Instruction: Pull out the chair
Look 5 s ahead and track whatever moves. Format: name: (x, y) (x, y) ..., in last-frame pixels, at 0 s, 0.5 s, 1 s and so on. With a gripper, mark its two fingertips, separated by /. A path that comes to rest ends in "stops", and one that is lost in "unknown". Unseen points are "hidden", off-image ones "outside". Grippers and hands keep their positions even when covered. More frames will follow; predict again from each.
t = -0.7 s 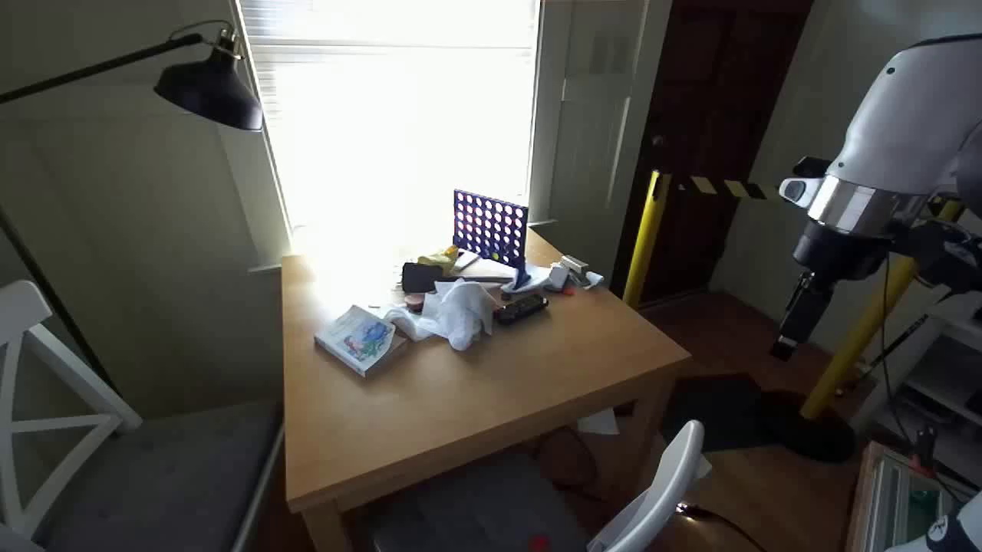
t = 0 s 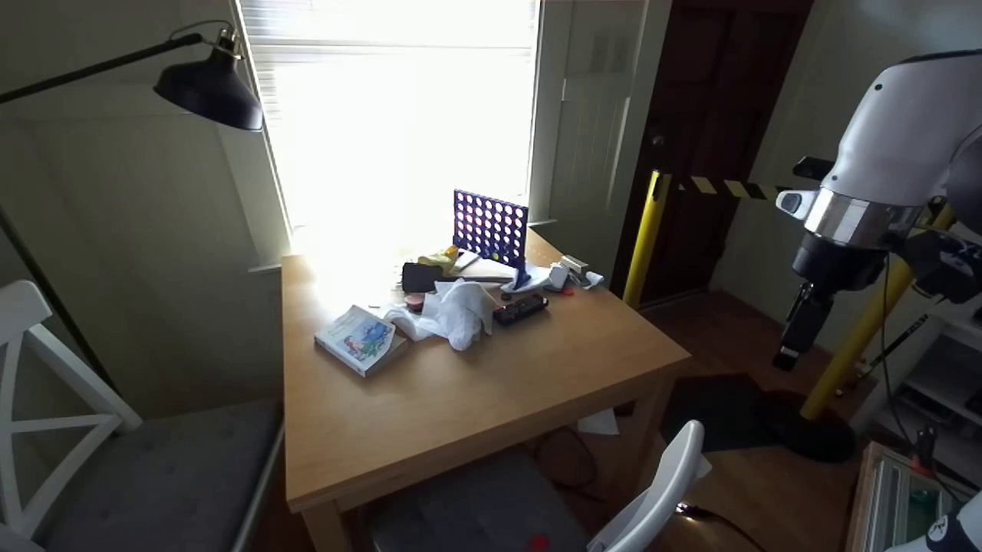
gripper: (792, 334)/(780, 363) (787, 340)/(766, 364) (764, 366)/(722, 375) (764, 393)/(717, 396) (761, 407)/(708, 402) (751, 420)/(692, 406) (732, 416)/(675, 399) (726, 432)/(668, 413) (717, 447)/(670, 431) (705, 447)/(674, 437) (699, 447)/(681, 440)

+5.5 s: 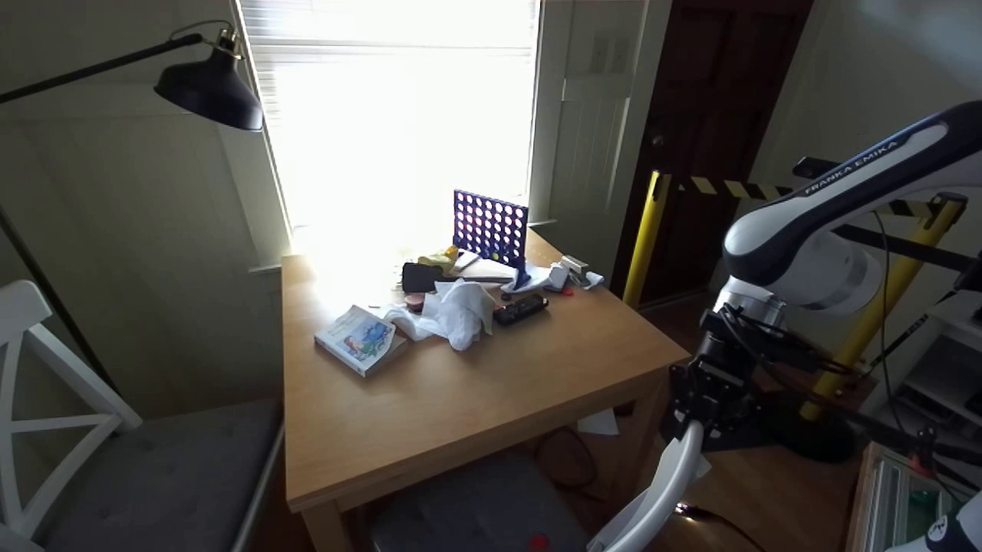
white chair with gray cushion: (545, 524) (546, 523) (554, 521) (564, 518) (574, 516) (591, 514) (606, 512) (617, 510) (625, 509) stops
gripper: (699, 448)/(681, 439) (701, 445)/(683, 436) (704, 437)/(687, 428) (711, 430)/(695, 421) (735, 420)/(718, 413) (760, 413)/(743, 407) (777, 407)/(760, 402) (793, 400)/(776, 396) (800, 397)/(784, 393) (823, 386)/(792, 381) (863, 341)/(811, 343)

